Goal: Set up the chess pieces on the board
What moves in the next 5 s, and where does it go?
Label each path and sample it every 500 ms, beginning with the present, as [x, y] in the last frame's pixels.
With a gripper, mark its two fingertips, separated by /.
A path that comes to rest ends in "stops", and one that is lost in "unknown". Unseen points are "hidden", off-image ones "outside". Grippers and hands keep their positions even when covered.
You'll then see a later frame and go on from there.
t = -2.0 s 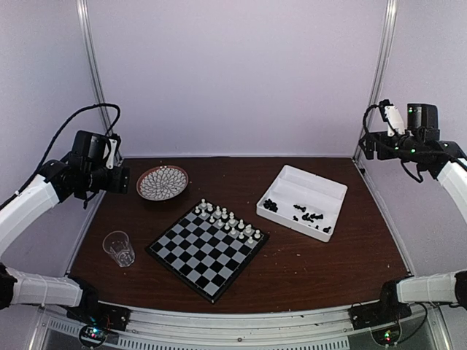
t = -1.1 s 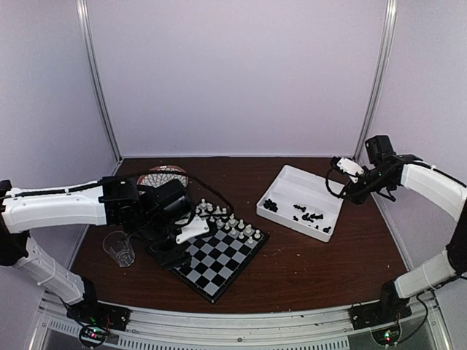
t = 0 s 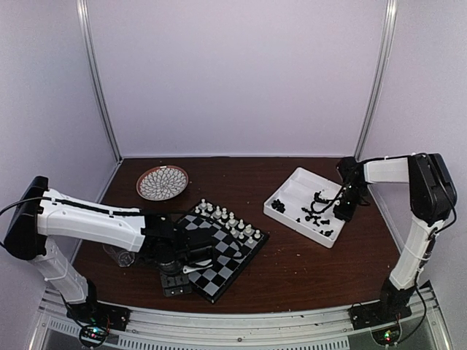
white plastic tray: [309, 207] [320, 217] [325, 222] stops
chessboard with white pieces: [208, 248] [208, 248] [208, 248] [209, 248] [215, 244] [229, 236] [229, 236] [229, 236] [229, 236] [229, 236] [223, 234]
black chess pawn: [321, 232] [317, 240] [305, 241] stops
black chess piece: [309, 217] [312, 225] [309, 230] [309, 229] [309, 229] [309, 229] [309, 229] hidden [309, 229] stops
robot's left gripper: [173, 259]/[180, 289] [175, 256]/[182, 286] [175, 255]/[181, 285] [182, 258]/[185, 287] [208, 260]/[207, 286] [240, 248]/[245, 273] [222, 233]/[238, 256] [177, 220]/[201, 227] [166, 229]/[191, 233] [170, 234]/[194, 238] [168, 244]/[191, 246]
robot's right gripper: [338, 219]/[339, 219] [344, 240]/[344, 239] [335, 246]/[336, 246] [337, 238]/[342, 227] [336, 214]/[344, 202] [338, 213]/[348, 202] [336, 215]/[345, 204] [295, 223]/[295, 223] [280, 223]/[280, 223] [277, 225]/[277, 225] [272, 225]/[272, 225]

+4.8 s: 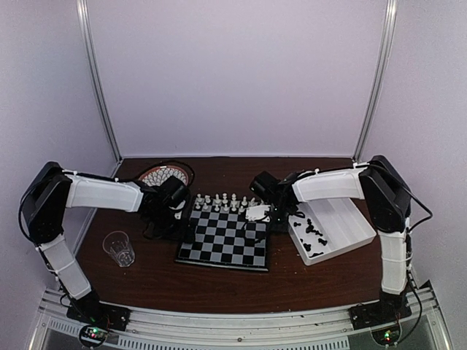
robot's left gripper: [170, 238]/[194, 241] [164, 251]/[187, 252] [168, 259]/[191, 263] [155, 247]/[180, 251] [176, 220]/[199, 226] [192, 220]/[213, 229] [191, 222]/[212, 230] [191, 223]/[213, 231] stops
robot's right gripper: [274, 226]/[274, 226] [268, 225]/[268, 225] [263, 226]/[263, 226] [268, 216]/[269, 210] [309, 208]/[314, 200] [316, 241]/[319, 233] [310, 249]/[312, 244] [309, 246]/[311, 243] [308, 244]/[309, 243] stops

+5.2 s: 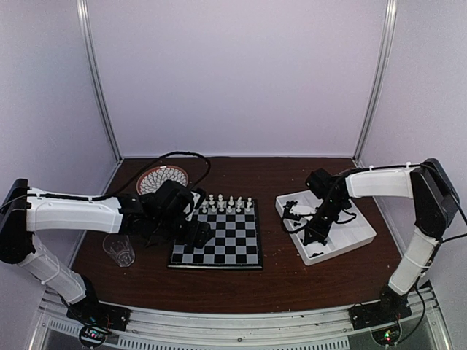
robot's left gripper: [190, 227]/[212, 235] [189, 217]/[212, 228] [159, 200]/[184, 207] [154, 236]/[181, 239] [166, 241]/[191, 242] [176, 240]/[199, 241] [152, 204]/[179, 208] [127, 189]/[152, 192] [127, 185]/[151, 187] [127, 185]/[151, 187] [132, 184]/[156, 187]
robot's right gripper: [307, 242]/[307, 240] [313, 228]/[314, 226] [300, 199]/[300, 198] [274, 218]/[274, 217] [272, 222]/[272, 220] [271, 225]/[271, 223] [266, 233]/[266, 231] [256, 241]/[256, 239] [257, 246]/[257, 245] [256, 249]/[257, 244] [282, 219]/[283, 213]

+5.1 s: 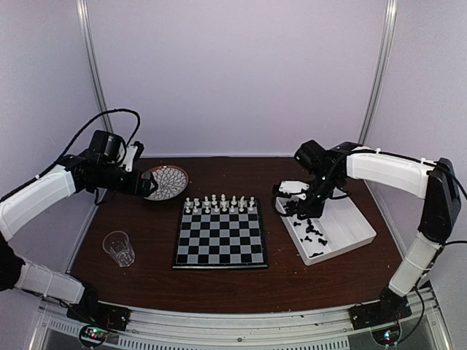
black chess pawn: [301, 241] [301, 241] [301, 241] [301, 241] [301, 241] [302, 241] [303, 241] [298, 240] [280, 247] [270, 251] [260, 255]
robot's right gripper: [299, 219]/[301, 214] [308, 235]/[309, 233] [304, 240]/[305, 237] [304, 241]/[305, 238] [305, 245]/[305, 241] [304, 245]/[303, 240] [301, 245]/[301, 243] [310, 237]/[309, 234] [269, 248]/[268, 245] [259, 258]/[258, 255] [260, 258]/[259, 254]

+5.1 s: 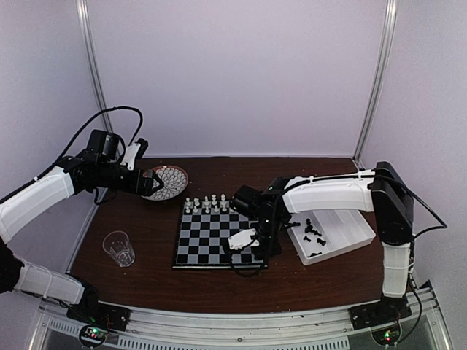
black chess piece: [309, 229] [309, 229] [309, 229] [309, 229] [309, 229] [309, 229] [308, 229] [303, 215] [291, 194] [276, 179] [273, 172]
robot's left gripper: [143, 181]/[163, 185] [143, 181]/[164, 185] [144, 182]/[165, 186] [145, 183]/[165, 187] [146, 184]/[166, 187] [146, 184]/[166, 187] [146, 184]/[166, 187] [147, 184]/[166, 187] [182, 177]/[201, 188] [239, 184]/[257, 197] [263, 168]/[278, 178]
robot's right gripper: [260, 259]/[259, 254] [266, 256]/[264, 249] [307, 219]/[308, 215] [307, 229]/[308, 226] [306, 231]/[308, 227] [306, 231]/[308, 226] [310, 232]/[312, 226] [310, 230]/[311, 226] [291, 190]/[293, 187] [274, 171]/[274, 172] [275, 164]/[275, 166]

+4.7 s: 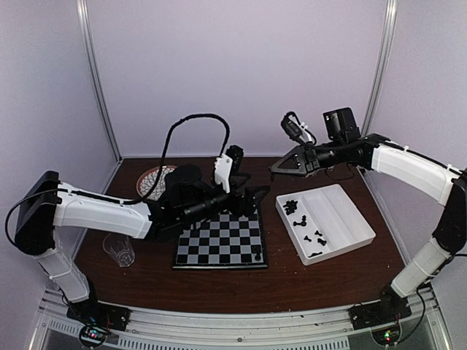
black chess piece: [272, 176] [274, 171] [274, 171] [265, 171] hidden hidden hidden hidden hidden hidden [193, 257]
robot's left gripper: [251, 175]/[269, 187] [267, 169]/[280, 177] [276, 172]/[280, 174] [268, 176]/[271, 178] [218, 187]/[221, 188] [184, 218]/[185, 221] [186, 245]/[187, 248] [187, 257]/[188, 259] [188, 258]/[189, 261] [189, 260]/[189, 263] [188, 258]/[191, 265]
robot's right gripper: [273, 169]/[273, 170] [275, 165]/[275, 166] [275, 165]/[275, 167] [278, 170]/[278, 172] [300, 167]/[299, 165] [304, 179]/[304, 174] [308, 181]/[307, 176] [309, 183]/[309, 177] stops

